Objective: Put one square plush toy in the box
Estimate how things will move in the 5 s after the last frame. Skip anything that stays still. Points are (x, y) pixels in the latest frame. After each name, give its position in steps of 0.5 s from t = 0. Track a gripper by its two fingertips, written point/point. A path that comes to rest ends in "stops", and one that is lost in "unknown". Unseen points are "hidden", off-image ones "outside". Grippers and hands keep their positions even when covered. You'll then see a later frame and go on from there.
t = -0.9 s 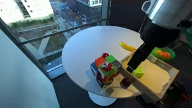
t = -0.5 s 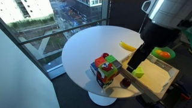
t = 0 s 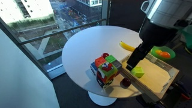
colorful plush cube: (107, 72) (107, 72) (107, 72) (107, 72) (107, 72) (105, 70) (110, 63) (122, 59) (136, 59) (148, 59) (153, 54)
gripper: (139, 59)/(129, 69) (131, 58)/(121, 68) (120, 58)/(109, 66) (115, 62)/(104, 69) (111, 65)/(102, 71) (108, 65)/(103, 68) (112, 57)/(107, 59) (124, 53)/(120, 54) (139, 54)/(134, 54) (151, 55)/(146, 55) (158, 51)/(153, 51)

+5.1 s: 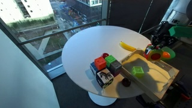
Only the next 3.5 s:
colorful plush cube: (154, 54) (152, 50) (146, 56) (142, 60) stops
gripper: (158, 51)/(153, 50) (156, 47)/(151, 47) (159, 47)/(149, 45) (161, 47)/(147, 45) (161, 50)/(146, 50) (170, 50)/(154, 52) (174, 45)/(158, 49) (174, 42)/(158, 46)

